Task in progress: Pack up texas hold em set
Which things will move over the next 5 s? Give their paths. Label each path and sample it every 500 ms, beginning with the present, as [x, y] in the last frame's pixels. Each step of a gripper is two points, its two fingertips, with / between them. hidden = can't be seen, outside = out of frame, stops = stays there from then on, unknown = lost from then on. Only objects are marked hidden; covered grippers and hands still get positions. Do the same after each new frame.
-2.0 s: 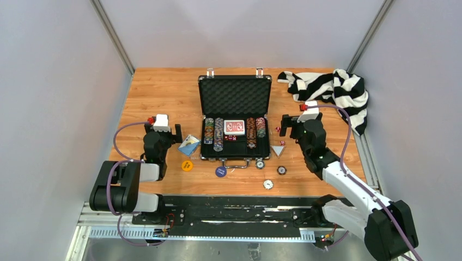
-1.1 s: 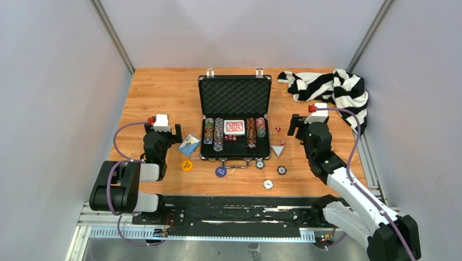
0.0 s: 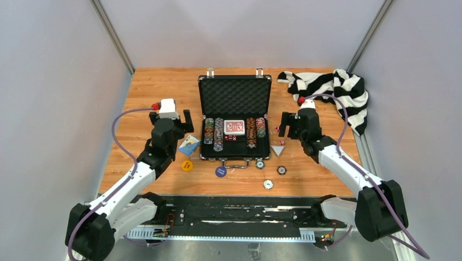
white poker chip: [268, 185] [268, 185] [268, 185] [268, 185] hidden hidden hidden hidden hidden hidden [250, 162]
robot's left gripper: [166, 117]/[188, 115] [187, 128]/[207, 127] [190, 133]/[210, 135] [190, 135]/[209, 136] [188, 136]/[208, 136] [188, 136]/[208, 137] [193, 137]/[212, 139] [214, 138]/[231, 143] [237, 156]/[247, 158] [244, 158]/[252, 157] [247, 157]/[254, 155]
robot's right gripper: [280, 127]/[298, 127] [262, 162]/[279, 156] [263, 184]/[280, 177] [264, 183]/[275, 179] [267, 185]/[278, 182] [266, 184]/[274, 181] [265, 183]/[272, 181] [258, 175]/[265, 171] [257, 164]/[263, 159] [253, 164]/[259, 158] [251, 164]/[257, 158]

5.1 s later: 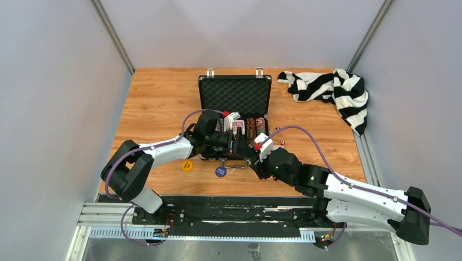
white poker chip: [250, 162] [250, 162] [248, 169] [244, 175] hidden hidden hidden hidden hidden hidden hidden
robot's left gripper: [247, 157]/[254, 156] [250, 158]/[254, 157] [251, 161]/[254, 161] [254, 160]/[255, 160] [230, 143]/[243, 142] [219, 139]/[233, 140] [219, 142]/[233, 143] [220, 142]/[233, 144] [224, 146]/[236, 146] [241, 161]/[250, 160] [249, 163]/[255, 163]
robot's right gripper: [250, 164]/[256, 158] [250, 164]/[256, 158] [249, 165]/[255, 159] [250, 163]/[254, 159] [243, 179]/[252, 169] [239, 183]/[249, 172] [236, 179]/[243, 173] [238, 180]/[245, 173] [241, 177]/[247, 172] [247, 165]/[253, 159] [250, 165]/[255, 159]

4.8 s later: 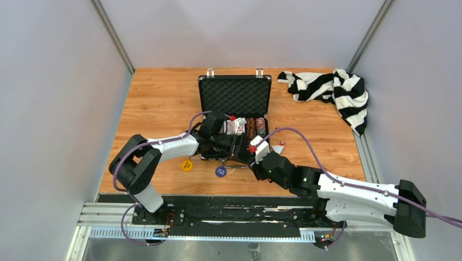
robot's left gripper: [248, 163]/[254, 163] [251, 165]/[255, 164] [255, 166]/[255, 166] [256, 159]/[256, 159] [248, 143]/[249, 144] [255, 150]/[255, 150] [253, 150]/[253, 150] [253, 146]/[253, 147] stops
robot's right gripper: [249, 165]/[255, 159] [250, 165]/[255, 159] [250, 165]/[256, 160] [250, 166]/[259, 157] [263, 156]/[274, 148] [266, 158]/[277, 150] stops

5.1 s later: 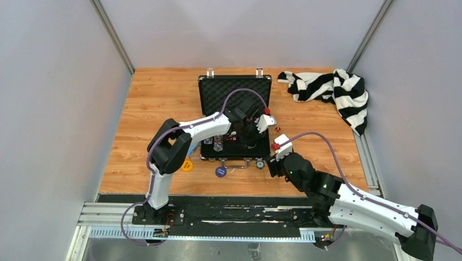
robot's left gripper: [253, 142]/[255, 146] [252, 140]/[253, 144] [252, 132]/[254, 136] [224, 111]/[235, 118] [201, 118]/[220, 122] [201, 121]/[219, 126] [202, 121]/[221, 125] [204, 123]/[222, 127] [202, 129]/[220, 131] stops
robot's right gripper: [266, 159]/[278, 152] [266, 160]/[277, 152] [265, 162]/[275, 155] [258, 149]/[258, 149] [250, 149]/[250, 149] [250, 148]/[251, 148] [250, 145]/[250, 145] [252, 151]/[262, 146] [262, 169]/[277, 164] [257, 168]/[272, 164] [255, 166]/[266, 163]

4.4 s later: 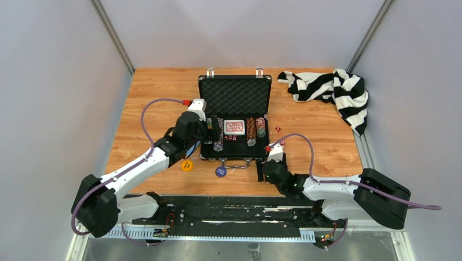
robot's left gripper: [202, 126]/[221, 128] [202, 127]/[221, 129] [204, 128]/[222, 130] [205, 128]/[223, 131] [206, 128]/[224, 131] [206, 128]/[224, 131] [217, 132]/[233, 135] [236, 139]/[248, 141] [245, 148]/[253, 147] [250, 153]/[257, 152] [254, 157]/[261, 155]
robot's right gripper: [258, 168]/[273, 164] [255, 166]/[266, 163] [250, 165]/[261, 162] [250, 166]/[261, 163] [252, 166]/[260, 164] [256, 169]/[263, 167] [261, 173]/[267, 170] [258, 170]/[265, 166] [255, 163]/[262, 158] [255, 162]/[261, 156] [254, 158]/[260, 152]

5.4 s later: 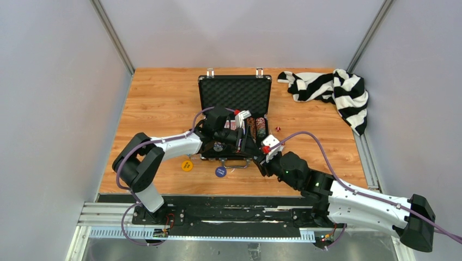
green and white poker chip: [256, 158] hidden [258, 149] [256, 130] [260, 134] hidden hidden hidden hidden [261, 138] [261, 138]
robot's left gripper: [256, 157]/[262, 156] [259, 157]/[259, 157] [258, 148]/[258, 148] [257, 126]/[257, 127] [258, 138]/[258, 138] [265, 136]/[265, 136] [262, 139]/[262, 139] [261, 138]/[262, 142] [260, 137]/[261, 141] [262, 131]/[262, 136] [245, 109]/[250, 116]
robot's right gripper: [254, 159]/[260, 152] [254, 159]/[260, 152] [254, 164]/[264, 154] [267, 159]/[278, 152] [270, 159]/[281, 153] [271, 160]/[282, 154] [272, 160]/[283, 155] [272, 161]/[283, 155] [272, 161]/[283, 156] [271, 162]/[282, 156] [271, 158]/[278, 155]

